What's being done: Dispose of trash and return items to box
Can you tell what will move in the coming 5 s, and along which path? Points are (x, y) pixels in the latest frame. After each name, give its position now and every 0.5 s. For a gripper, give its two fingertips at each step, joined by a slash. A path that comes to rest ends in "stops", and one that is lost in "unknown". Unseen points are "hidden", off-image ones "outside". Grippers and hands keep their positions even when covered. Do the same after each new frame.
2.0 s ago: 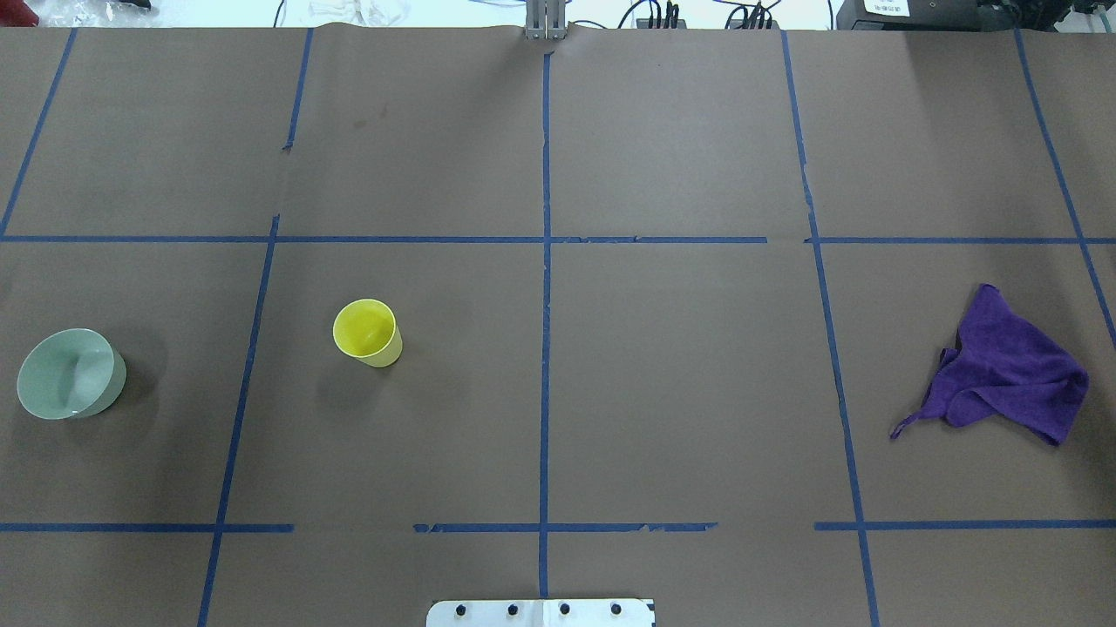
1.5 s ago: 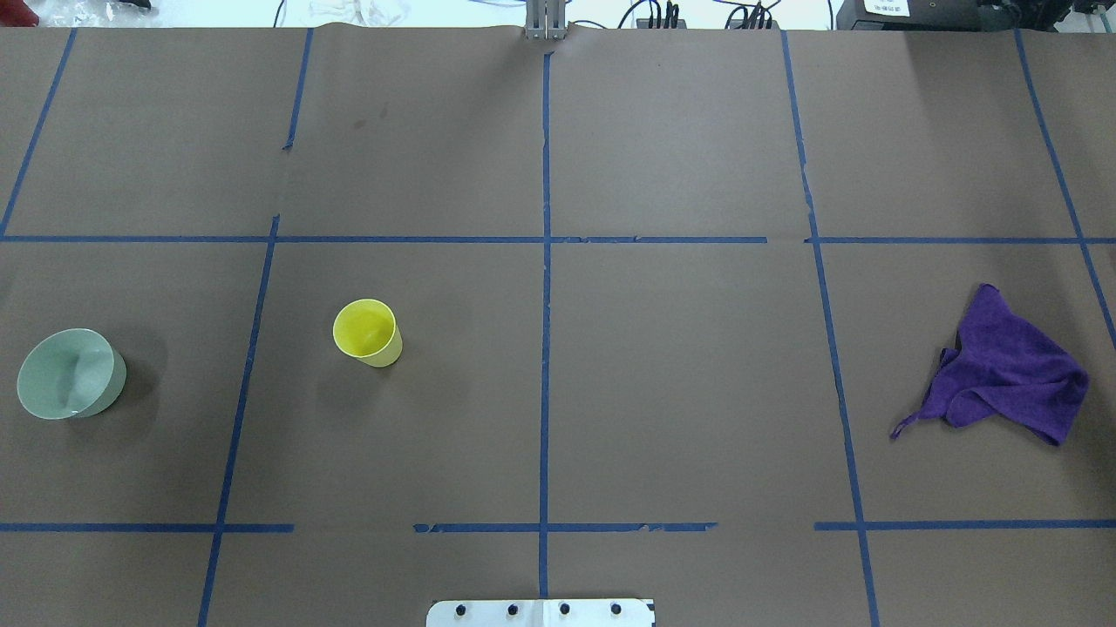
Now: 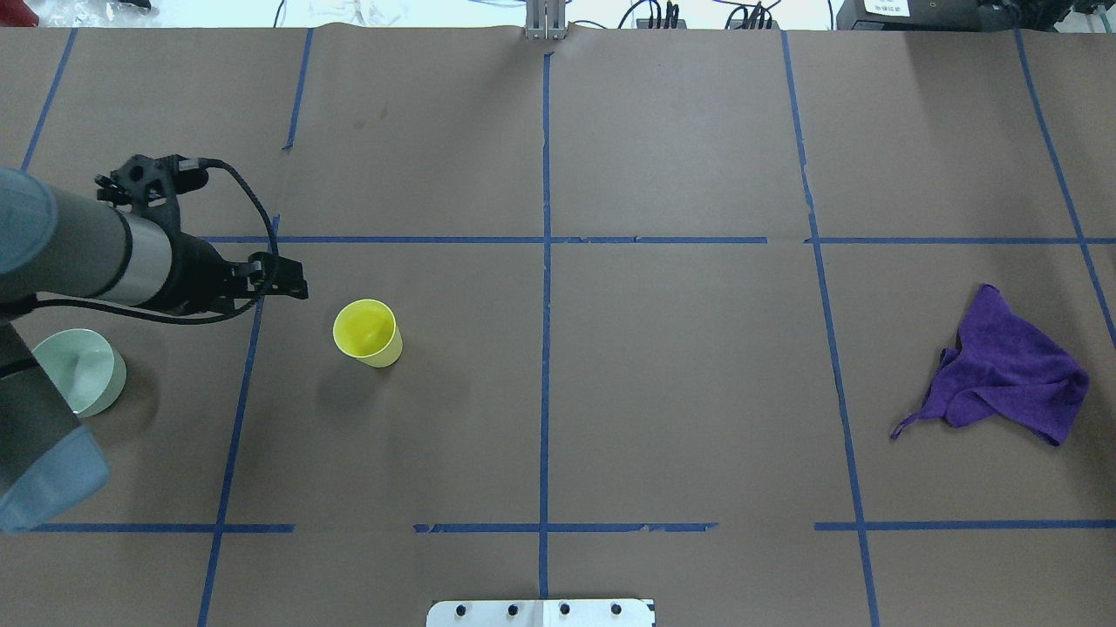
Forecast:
yellow cup: (368, 333) (368, 333) (369, 335) (371, 337) (347, 302) (279, 216) (211, 160) hidden hidden hidden hidden
purple cloth: (1006, 369) (1006, 369) (1006, 369) (1006, 369) (1006, 369) (1006, 369) (1006, 369) (1006, 369) (1006, 369) (999, 365) (1026, 343)
robot's left gripper: (234, 302)/(300, 288) (292, 332)/(356, 321) (310, 346)/(367, 337) (338, 345)/(357, 342) (326, 314)/(328, 314) (254, 221)/(257, 221) (152, 146)/(155, 146) (12, 83)/(15, 84) outside outside outside
robot's right gripper: outside outside outside outside outside outside (1055, 329)/outside (1034, 360)/(1099, 357) (1040, 375)/(1073, 373) (1048, 370)/(1052, 370) (1071, 330)/(1075, 330)

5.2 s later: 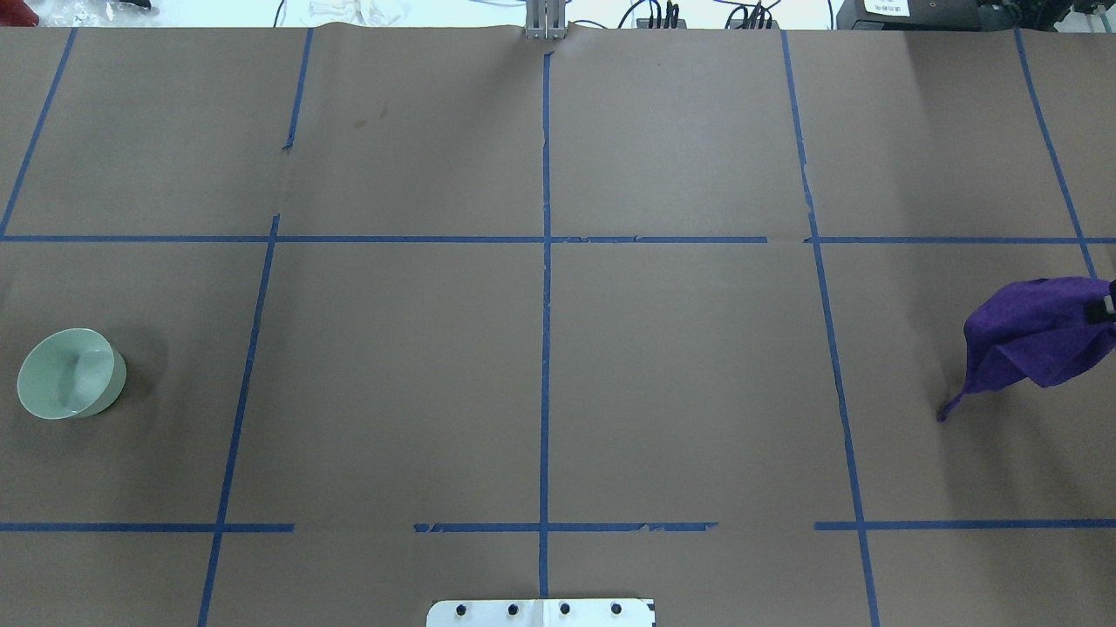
purple cloth: (1041, 333) (1066, 344) (1091, 355) hidden hidden hidden hidden hidden hidden hidden hidden
robot's left gripper: outside outside outside outside outside outside outside outside outside outside/(11, 338) outside/(51, 372)
robot's right gripper: (1089, 315)/(1093, 316) outside outside outside outside outside outside outside outside outside outside

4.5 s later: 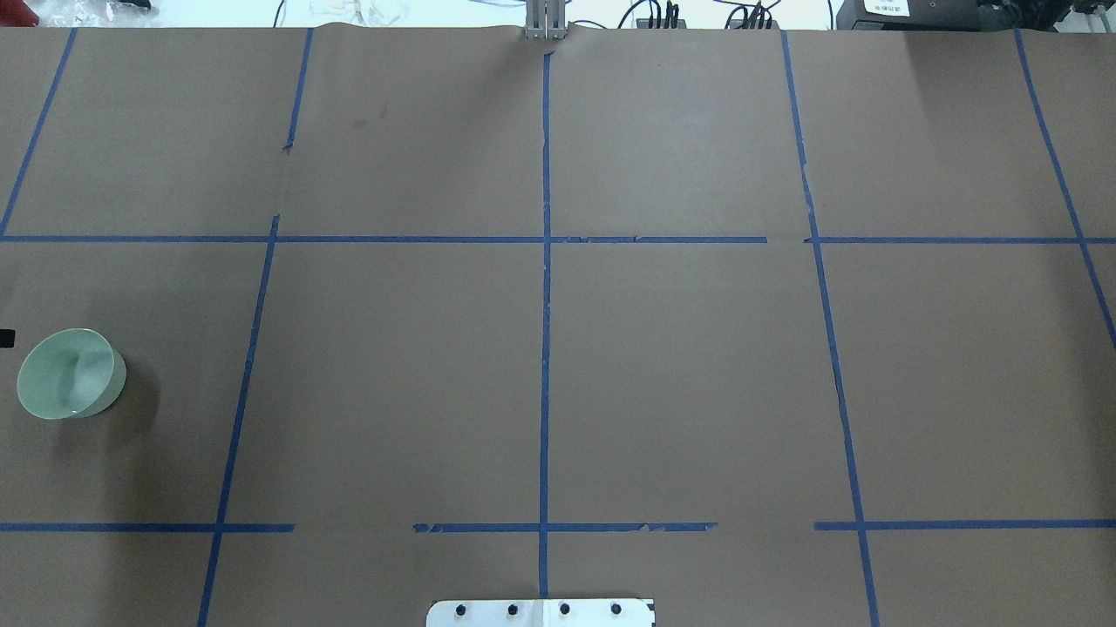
pale green bowl: (72, 373) (72, 373) (72, 373) (78, 381) (69, 383) (36, 350) hidden hidden hidden hidden hidden
robot's left gripper: outside/(11, 338) outside/(51, 372) (22, 373)/(49, 375) (52, 386)/(53, 386) (43, 385)/(44, 385) outside outside outside outside outside outside

